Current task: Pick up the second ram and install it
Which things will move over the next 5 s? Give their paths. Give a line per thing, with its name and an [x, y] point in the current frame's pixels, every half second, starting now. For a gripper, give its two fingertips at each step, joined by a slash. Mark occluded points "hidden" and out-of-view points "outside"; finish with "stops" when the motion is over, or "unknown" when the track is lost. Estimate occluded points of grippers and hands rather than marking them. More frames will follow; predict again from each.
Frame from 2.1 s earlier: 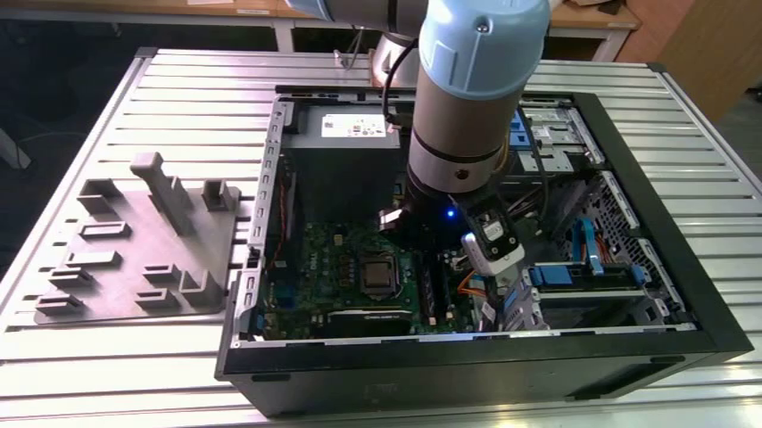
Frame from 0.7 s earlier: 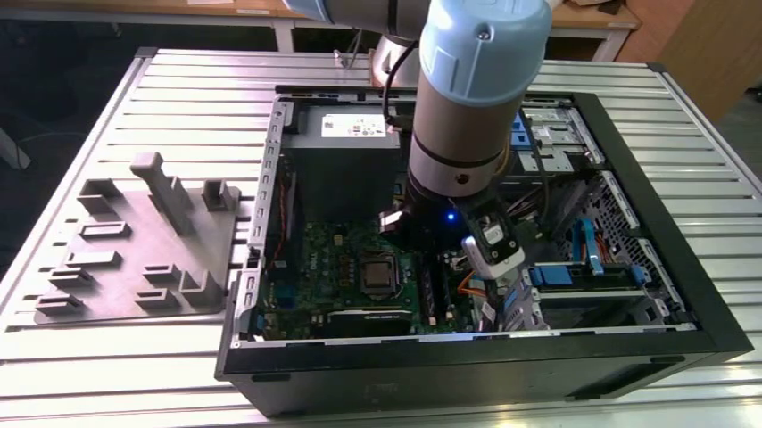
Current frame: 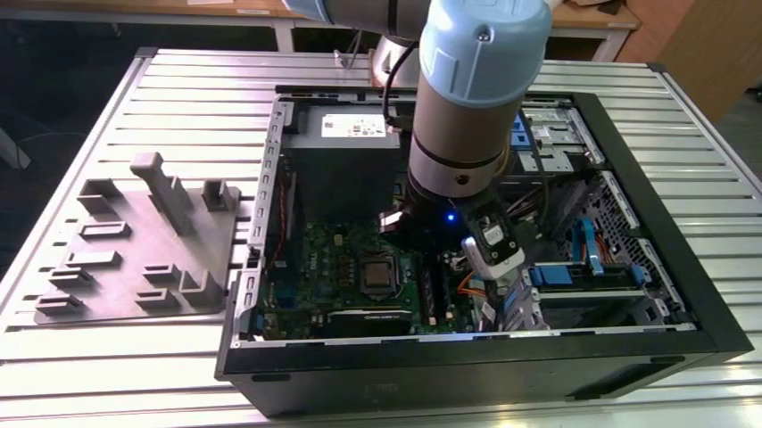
gripper: [429, 264]/[428, 264] [429, 264]/[427, 264] [429, 264]/[427, 264] [431, 264]/[425, 264] [433, 260]/[426, 260] [435, 251]/[428, 251] [437, 246]/[430, 247] stops

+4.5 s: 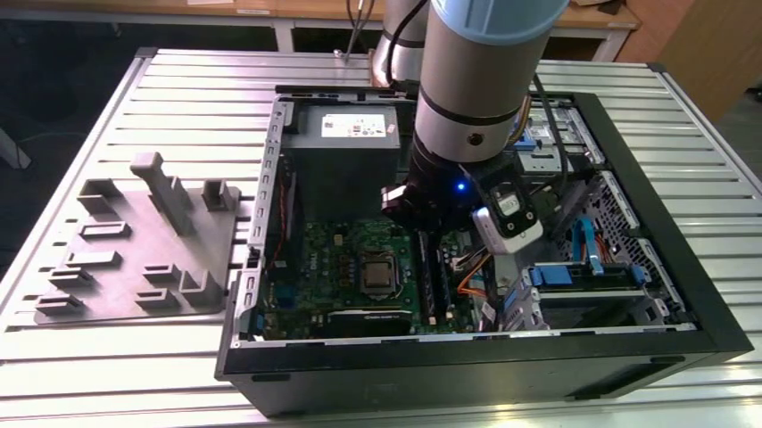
gripper: [433, 246]/[433, 246] [433, 246]/[433, 246] [433, 246]/[433, 246] [433, 242]/[432, 242] [432, 237]/[432, 237] [431, 232]/[430, 232] stops

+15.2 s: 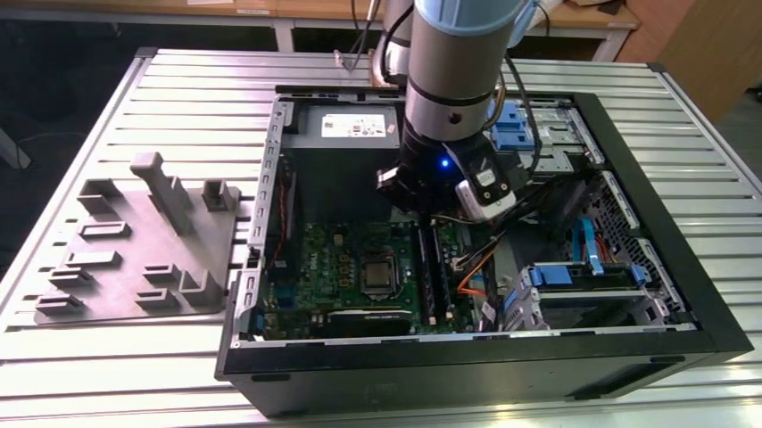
gripper: [425, 225]/[425, 225] [426, 233]/[426, 233] [427, 242]/[427, 242] [428, 251]/[428, 251] [429, 260]/[429, 260] [430, 269]/[430, 269] [432, 277]/[431, 277] stops

